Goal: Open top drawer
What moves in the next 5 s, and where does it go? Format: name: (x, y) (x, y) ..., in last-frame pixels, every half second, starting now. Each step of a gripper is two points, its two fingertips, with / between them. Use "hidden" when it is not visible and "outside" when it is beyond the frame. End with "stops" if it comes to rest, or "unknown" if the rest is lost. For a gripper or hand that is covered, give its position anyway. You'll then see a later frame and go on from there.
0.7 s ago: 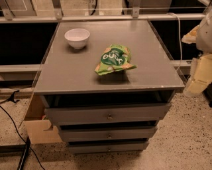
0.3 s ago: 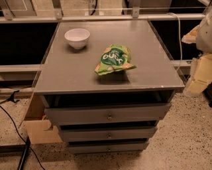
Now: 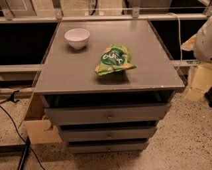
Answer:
robot gripper: (181, 47)/(187, 101) (168, 69)/(166, 124) (161, 82)/(156, 137) (157, 90)/(152, 144) (154, 98)/(147, 151) (153, 104)/(145, 156) (149, 106)/(142, 155) (145, 104)/(140, 149) (140, 101)/(138, 144) (137, 98)/(136, 139) (136, 96)/(135, 136)

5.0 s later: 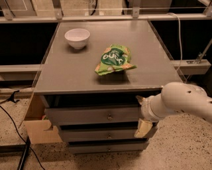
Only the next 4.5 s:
gray wooden drawer: (108, 109) (108, 109) (108, 109) (108, 109) (108, 110) (108, 110) (108, 112) (108, 115) (108, 117) (109, 121)
robot gripper: (136, 96)/(135, 136) (136, 99)/(136, 138) (136, 99)/(137, 140) (137, 100)/(137, 142) (137, 100)/(138, 143) (138, 101)/(139, 143) (139, 105)/(141, 147) (140, 109)/(144, 151) (141, 114)/(147, 155) (146, 119)/(156, 165)

